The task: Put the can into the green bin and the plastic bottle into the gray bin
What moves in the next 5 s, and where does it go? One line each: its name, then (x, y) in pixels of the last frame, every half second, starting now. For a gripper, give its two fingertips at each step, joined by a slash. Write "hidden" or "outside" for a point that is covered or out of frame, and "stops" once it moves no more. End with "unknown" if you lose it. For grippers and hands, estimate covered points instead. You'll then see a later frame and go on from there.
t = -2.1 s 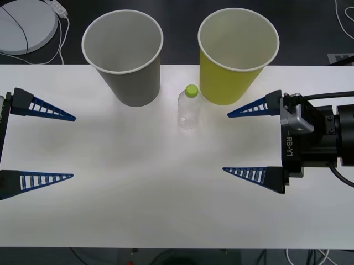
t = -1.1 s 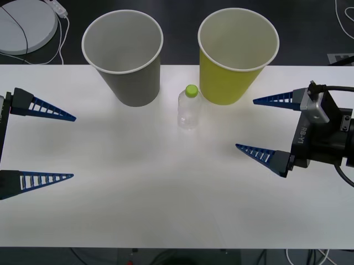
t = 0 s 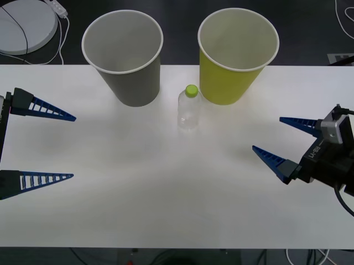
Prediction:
robot's right gripper: (254, 148)/(280, 121) (250, 147)/(276, 121) (237, 147)/(263, 120) (223, 140)/(248, 116) (209, 133)/(234, 109) (199, 126)/(225, 104) (190, 126)/(215, 103) (183, 123)/(208, 100) (179, 119)/(203, 96) (174, 117)/(197, 94) (171, 117)/(195, 94)

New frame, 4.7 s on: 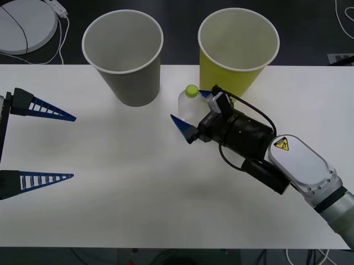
clear plastic bottle with green cap: (189, 108) (189, 108) (188, 110) (187, 111) (187, 109) (188, 106) (193, 107) (205, 106) (214, 104) (226, 98) (239, 88)
robot's right gripper: (172, 117)/(195, 94) (171, 117)/(193, 96) (180, 108)/(185, 104) (183, 107)/(184, 106) (182, 104)/(184, 103) (183, 102)/(184, 100) (188, 105)/(190, 103) (199, 106)/(200, 104) (209, 101)/(210, 99) (222, 96)/(223, 94) (234, 87)/(235, 85)

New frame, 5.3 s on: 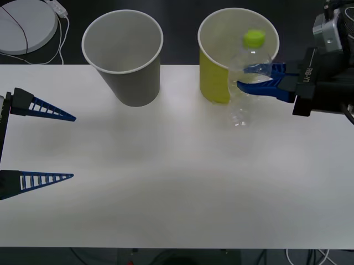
clear plastic bottle with green cap: (247, 81) (248, 63) (249, 46) (255, 27) (245, 14) (217, 6) (182, 2) (157, 1) (143, 2) (130, 4) (121, 5)
robot's right gripper: (241, 78)/(242, 76) (239, 62)/(240, 60) (241, 38)/(242, 36) (249, 15)/(250, 12) outside outside outside outside outside outside outside

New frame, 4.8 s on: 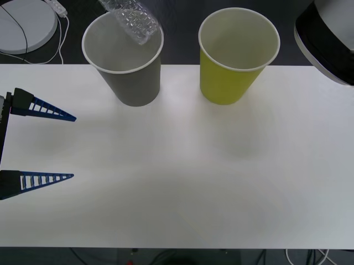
clear plastic bottle with green cap: (123, 5) (118, 4) (119, 3) (123, 25) (131, 73) (133, 78) stops
robot's right gripper: outside outside outside outside (92, 4)/outside (95, 5)/outside (105, 10)/outside (120, 17)/outside (140, 29)/outside (170, 47)/(185, 6) (198, 74)/(210, 29)

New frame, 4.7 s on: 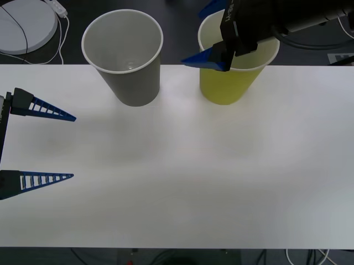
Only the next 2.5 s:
robot's right gripper: (184, 59)/(198, 16) (207, 86)/(219, 40) (223, 112)/(233, 64) (237, 139)/(245, 90) (249, 160)/(252, 108) (257, 164)/(258, 114)

